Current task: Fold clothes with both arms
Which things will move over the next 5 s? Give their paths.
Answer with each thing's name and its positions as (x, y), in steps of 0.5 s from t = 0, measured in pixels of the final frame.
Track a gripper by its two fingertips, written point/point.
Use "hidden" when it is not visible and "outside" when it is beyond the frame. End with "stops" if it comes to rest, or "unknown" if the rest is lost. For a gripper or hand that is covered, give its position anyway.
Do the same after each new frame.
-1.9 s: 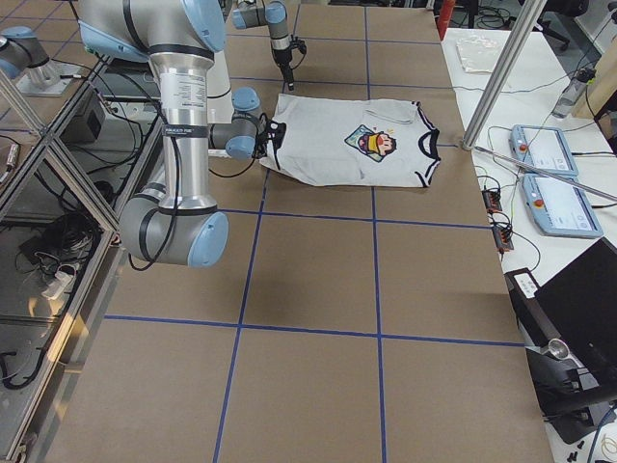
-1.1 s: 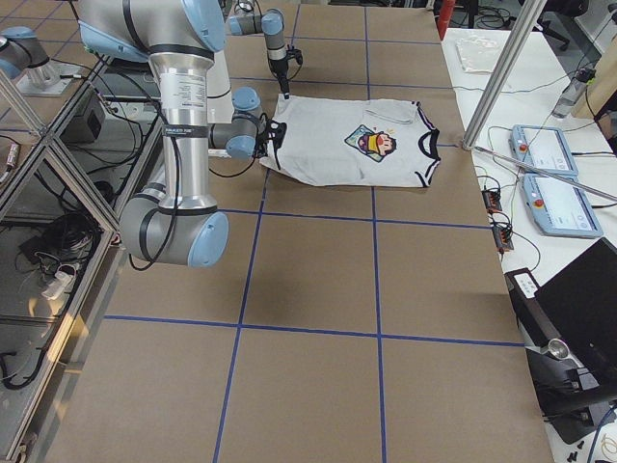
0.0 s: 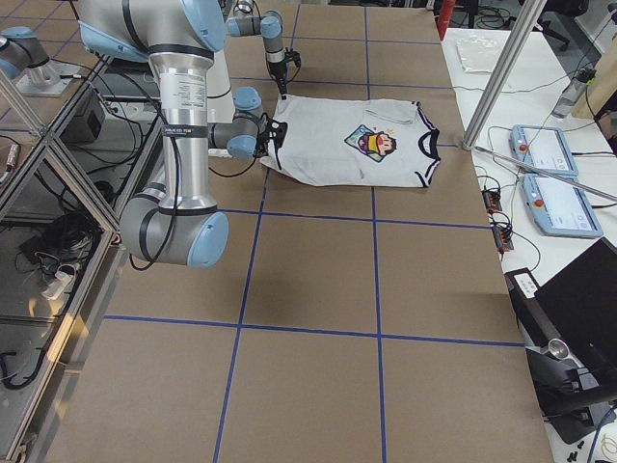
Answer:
white t-shirt with black trim and cartoon print: (349, 142) (349, 141) (350, 141) (350, 140) (349, 139) (344, 136) (330, 133) (312, 131) (317, 131) (331, 131) (338, 132)
robot's left gripper: (282, 95)/(284, 101) (283, 96)/(284, 100) (283, 97)/(283, 98) (282, 93)/(282, 93) (279, 83)/(279, 83) (277, 77)/(277, 77) (260, 68)/(260, 68) (244, 64)/(244, 64) (260, 59)/(260, 59) (289, 53)/(289, 53) (318, 58)/(318, 59)
robot's right gripper: (266, 154)/(266, 154) (266, 154)/(266, 154) (266, 151)/(266, 152) (271, 149)/(271, 150) (277, 145)/(277, 146) (275, 146)/(275, 146) (254, 140)/(254, 141) (238, 142)/(238, 142) (264, 140)/(264, 141) (301, 140)/(300, 141) (335, 146)/(335, 147)

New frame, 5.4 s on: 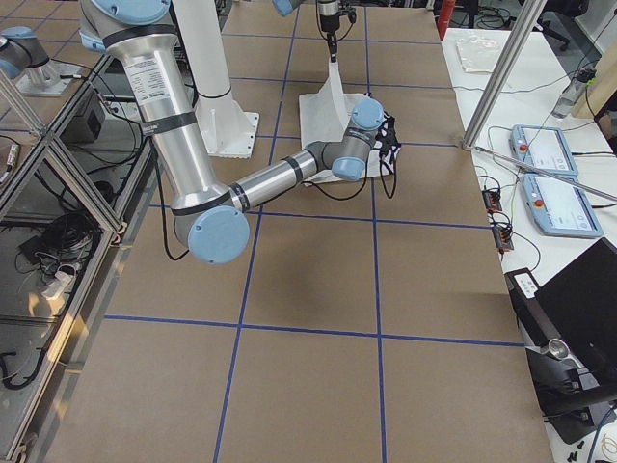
robot's left gripper: (334, 63)/(334, 63) (347, 67)/(347, 68) (353, 63)/(353, 63) (357, 70)/(357, 70) (366, 78)/(366, 78) (367, 78)/(368, 78) (368, 78)/(368, 78) (367, 75)/(370, 80) (367, 67)/(373, 76) (365, 62)/(372, 71) (365, 62)/(371, 70)
robot's right gripper: (354, 147)/(353, 148) (369, 147)/(369, 147) (375, 146)/(375, 147) (381, 149)/(381, 150) (383, 156)/(382, 156) (385, 156)/(385, 157) (384, 149)/(384, 149) (384, 145)/(380, 157) (373, 145)/(365, 166) (343, 158)/(337, 179) (332, 160)/(325, 180)

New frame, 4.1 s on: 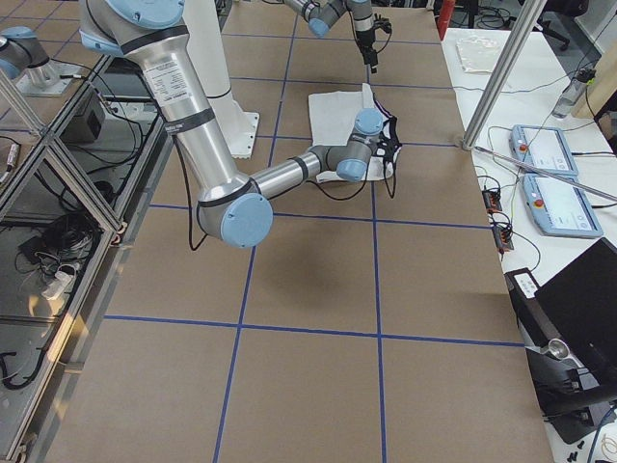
white t-shirt with black trim and cartoon print: (352, 136) (352, 136) (352, 136) (352, 136) (352, 136) (349, 140) (346, 145) (342, 150) (324, 159) (296, 171) (277, 178)
robot's right gripper: (364, 148)/(357, 170) (339, 160)/(333, 181) (329, 158)/(323, 179) (326, 162)/(319, 181) (325, 167)/(318, 184) (323, 175)/(322, 178) (330, 173)/(330, 174) (320, 173)/(319, 173) (283, 192)/(282, 193) (233, 199)/(233, 199) (209, 189)/(207, 192)

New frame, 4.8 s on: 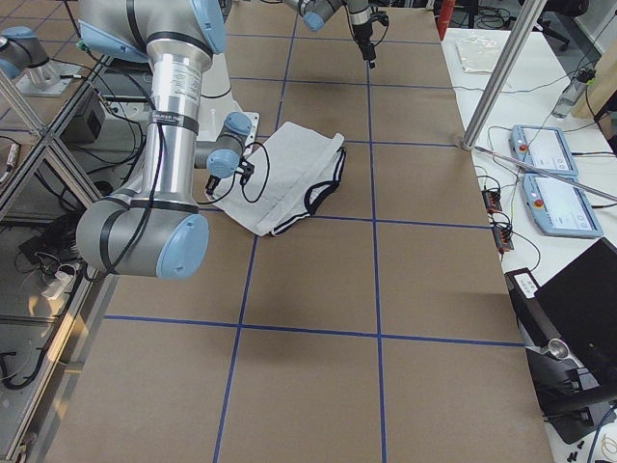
robot's left gripper: (366, 61)/(372, 69) (364, 62)/(370, 70) (342, 81)/(348, 88) (298, 106)/(305, 114) (286, 116)/(293, 125) (284, 121)/(290, 130) (285, 124)/(290, 131) (286, 125)/(290, 131) (287, 126)/(289, 129) (288, 127)/(289, 127) (302, 122)/(302, 122)
robot's right gripper: (211, 193)/(210, 193) (221, 176)/(214, 189) (259, 154)/(249, 173) (291, 142)/(283, 162) (299, 137)/(291, 159) stops

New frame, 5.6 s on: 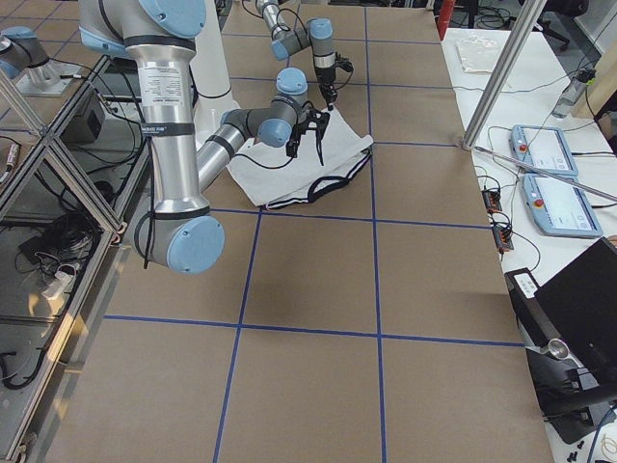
white t-shirt with black trim and cartoon print: (301, 161) (320, 151) (337, 144) (348, 144) (359, 145) stops
robot's left gripper: (330, 111)/(330, 111) (356, 108)/(356, 108) (382, 107)/(382, 107) (404, 113)/(404, 113) (412, 114)/(412, 114) (416, 103)/(422, 109) (411, 92)/(418, 100) (387, 73)/(392, 80) (375, 64)/(379, 71) stops
robot's right gripper: (303, 135)/(295, 156) (306, 130)/(299, 151) (308, 130)/(300, 151) (308, 130)/(300, 151) (308, 127)/(301, 148) (309, 128)/(302, 149) (312, 132)/(305, 153) (315, 133)/(311, 152) (316, 134)/(315, 150) (314, 143)/(316, 156) (313, 151)/(315, 164)

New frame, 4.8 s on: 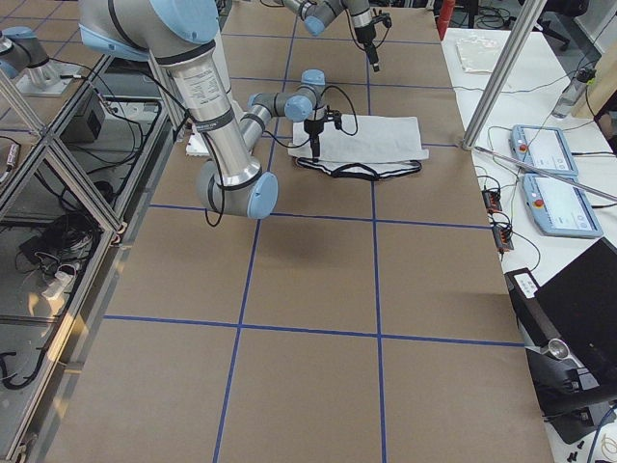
robot's right gripper: (313, 148)/(315, 162) (313, 154)/(316, 167) (314, 161)/(318, 174) (316, 164)/(320, 177) (329, 153)/(334, 166) (340, 152)/(346, 164) (343, 156)/(348, 168) (347, 161)/(353, 173) (355, 170)/(361, 182) (361, 165)/(368, 179) (374, 146)/(382, 160)

